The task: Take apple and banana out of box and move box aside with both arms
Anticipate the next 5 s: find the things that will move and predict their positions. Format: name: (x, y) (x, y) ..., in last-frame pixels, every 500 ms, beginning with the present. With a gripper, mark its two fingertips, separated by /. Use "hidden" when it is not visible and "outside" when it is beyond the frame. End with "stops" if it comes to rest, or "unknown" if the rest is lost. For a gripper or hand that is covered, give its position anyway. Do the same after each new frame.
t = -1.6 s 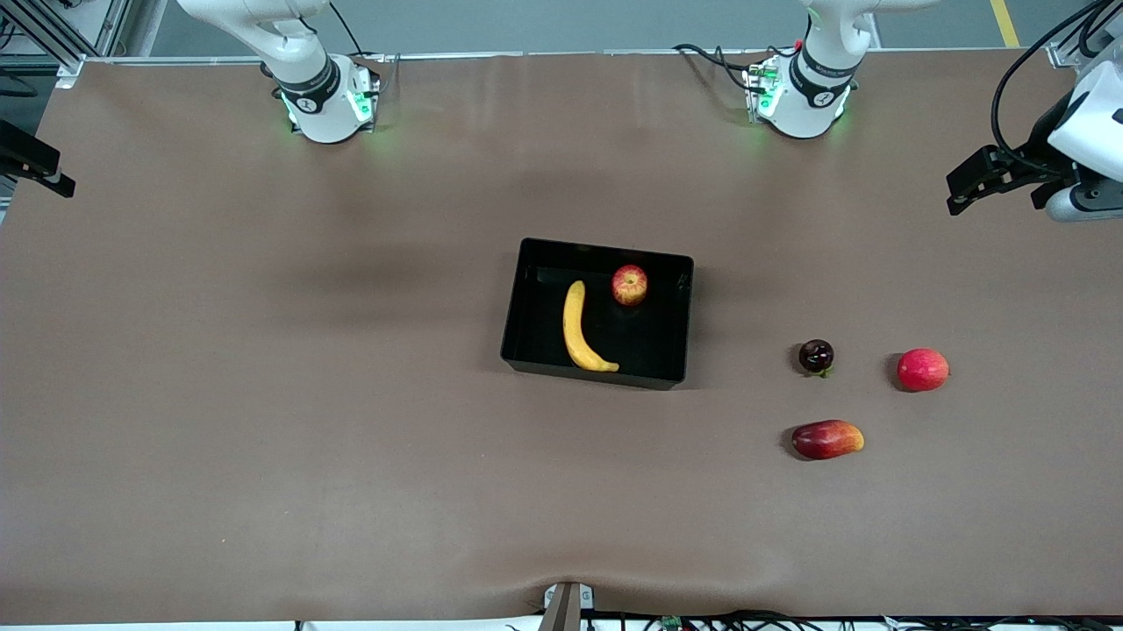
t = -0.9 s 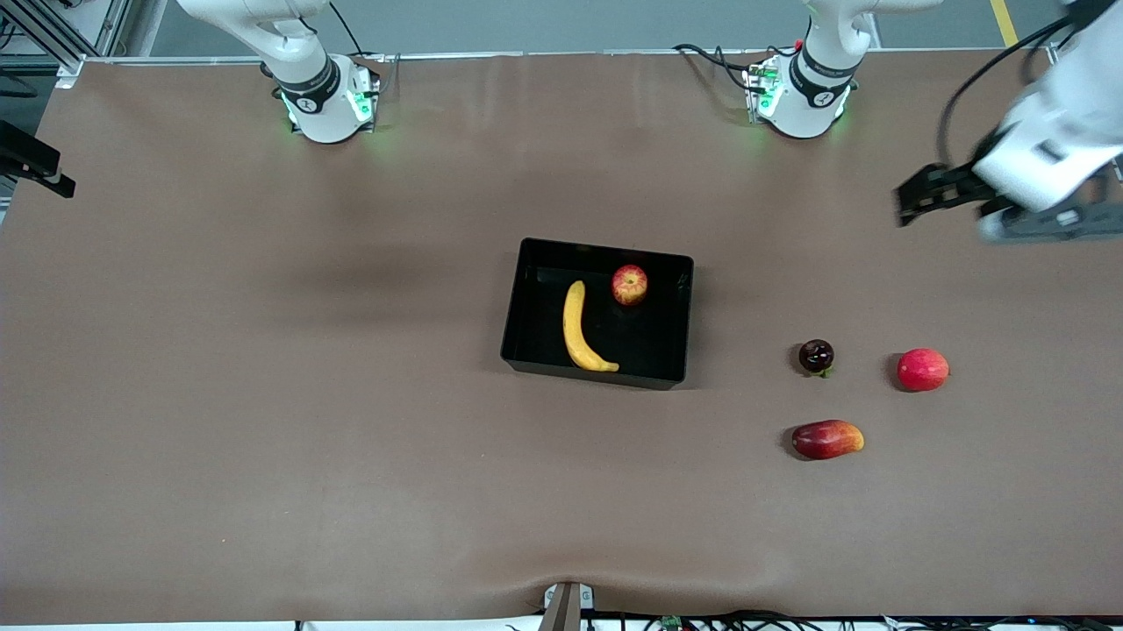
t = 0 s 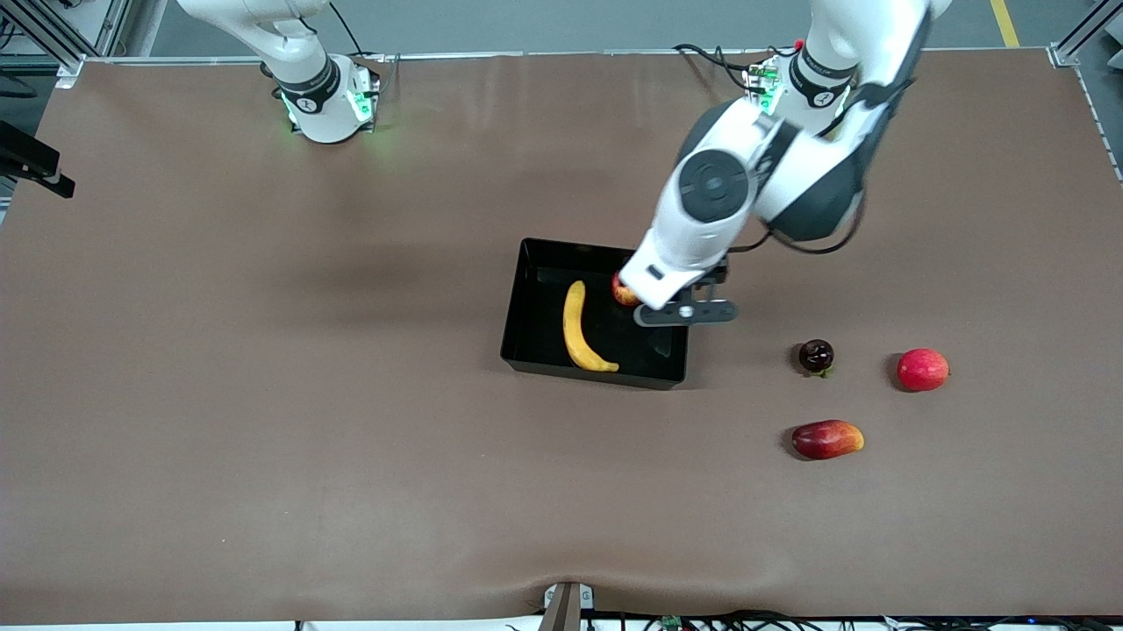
red-yellow apple: (630, 284) hidden hidden hidden hidden hidden hidden (706, 307) (787, 339) (842, 367) (885, 399)
robot's left gripper: (638, 286)/(693, 284) (603, 293)/(653, 292) (599, 299)/(647, 299) (604, 297)/(650, 297) (609, 294)/(654, 292) (611, 285)/(644, 285) (607, 285)/(643, 285) (669, 315)/(711, 311) (777, 346)/(817, 337) (831, 377)/(869, 368) (876, 402)/(913, 394)

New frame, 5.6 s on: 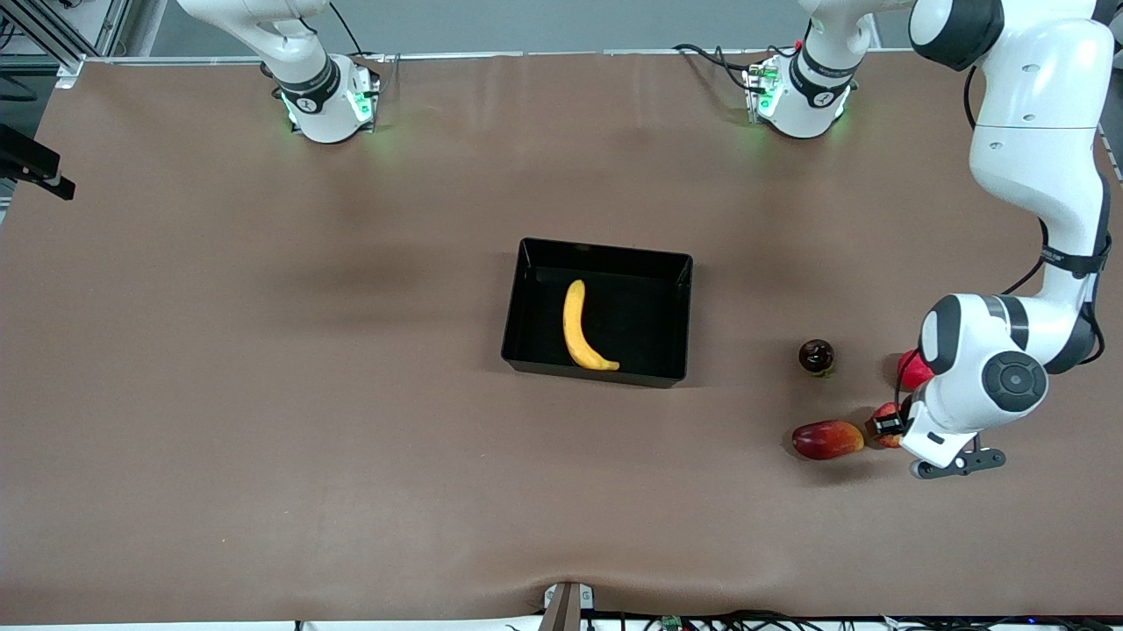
robot's left gripper: (876, 431)/(912, 424) (892, 439)/(928, 432) (886, 443)/(935, 433) (823, 404)/(877, 398) (702, 369)/(754, 363) (602, 347)/(652, 345) (554, 322)/(602, 325) (541, 317)/(586, 323) (547, 313)/(574, 317) (553, 317)/(570, 320) (561, 306)/(580, 309)

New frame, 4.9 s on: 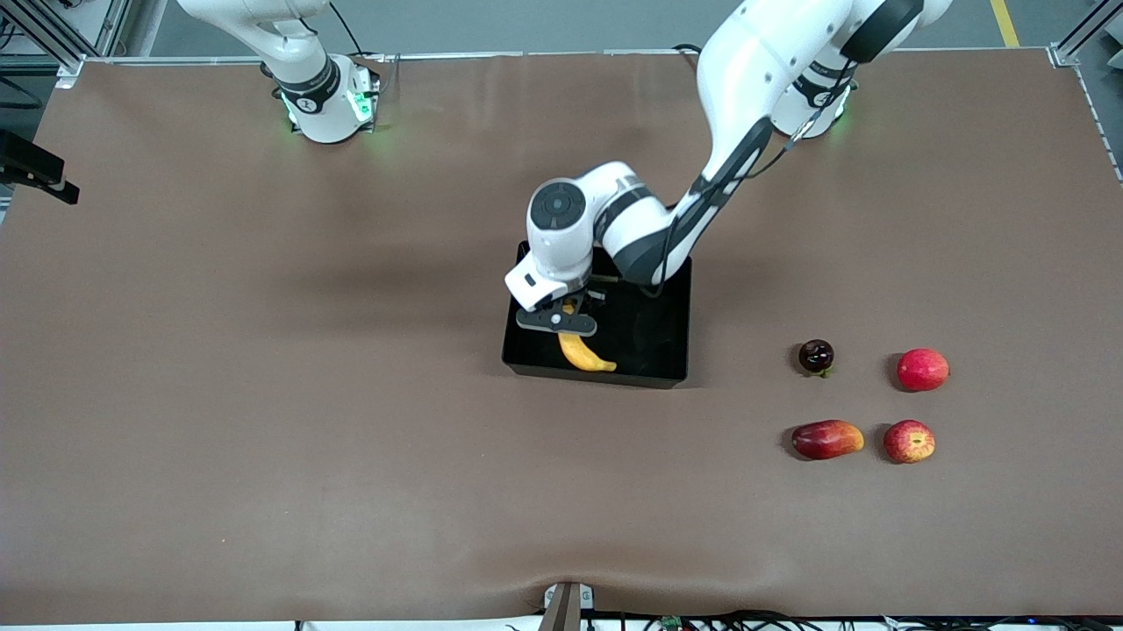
yellow banana: (577, 330) (627, 330) (728, 352) (815, 366) (877, 372) (876, 368) (860, 368) stops
black box: (598, 314) (598, 314) (598, 314) (598, 314) (598, 314) (598, 314) (598, 314) (592, 311) (520, 322) (423, 337) (331, 345)
robot's left gripper: (558, 312)/(577, 314) (583, 301)/(605, 303) (704, 327)/(727, 331) (812, 335)/(834, 343) (870, 342)/(889, 353) (880, 334)/(896, 347) (854, 337)/(868, 350) (847, 341)/(865, 357) (878, 343)/(923, 374) (932, 331)/(991, 357) (924, 340)/(991, 347)
robot's right gripper: outside/(75, 198) (38, 224)/(110, 217) (174, 267)/(236, 250) (310, 296)/(367, 284) (452, 293)/(502, 290) (481, 312)/(528, 311) (494, 307)/(523, 310) (507, 303)/(510, 304) (442, 315)/(445, 316) (334, 342)/(337, 342) (228, 348)/(231, 348)

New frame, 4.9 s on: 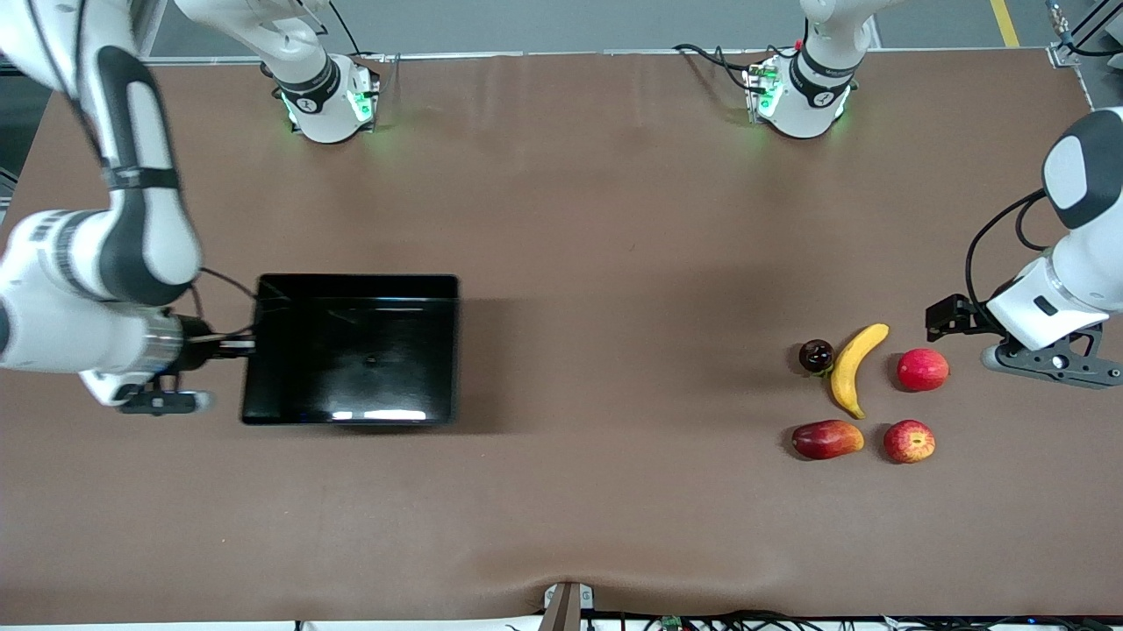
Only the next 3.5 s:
black box: (353, 349) (278, 334) (247, 325) stops
robot's left gripper: (931, 337)/(998, 349) (927, 324)/(998, 324) (947, 285)/(1024, 283) (940, 254)/(1021, 252) (922, 226)/(1000, 226) (914, 226)/(988, 227) stops
robot's right gripper: (257, 350)/(260, 350) (171, 339)/(173, 339) (153, 331)/(155, 331) (164, 322)/(168, 322) (126, 351)/(163, 341) (105, 359)/(160, 345) (85, 294)/(156, 284) (25, 205)/(102, 197)

